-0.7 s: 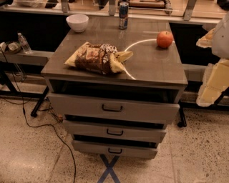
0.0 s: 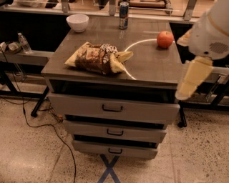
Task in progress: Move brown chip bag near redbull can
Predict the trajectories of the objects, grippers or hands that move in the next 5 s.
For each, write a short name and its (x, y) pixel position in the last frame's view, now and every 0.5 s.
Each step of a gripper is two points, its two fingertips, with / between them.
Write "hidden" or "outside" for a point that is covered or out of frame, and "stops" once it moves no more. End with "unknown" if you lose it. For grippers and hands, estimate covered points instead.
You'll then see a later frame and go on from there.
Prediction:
brown chip bag: (98, 59) (98, 59) (98, 59) (98, 59) (98, 59) (98, 59) (98, 57) (101, 52) (108, 41) (107, 41) (111, 33)
robot gripper with yellow fingers: (181, 98)/(178, 42) (145, 85)/(145, 34) (133, 80)/(135, 32) (119, 77)/(125, 34) (110, 76)/(117, 39) (104, 73)/(112, 45) (106, 63)/(111, 47) (111, 50)/(114, 42) (118, 33)/(121, 25) (116, 32)/(120, 25) (120, 24)/(123, 18)

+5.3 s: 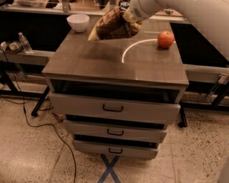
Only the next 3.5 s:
brown chip bag: (116, 24) (121, 19) (122, 19) (121, 24) (120, 27) stops
robot gripper with yellow fingers: (124, 17)/(127, 11) (129, 11)/(132, 6) (130, 12)/(132, 8) (128, 18)/(131, 13) (126, 23)/(130, 16) (123, 30)/(129, 17) (117, 39)/(127, 16) (126, 38)/(133, 16)

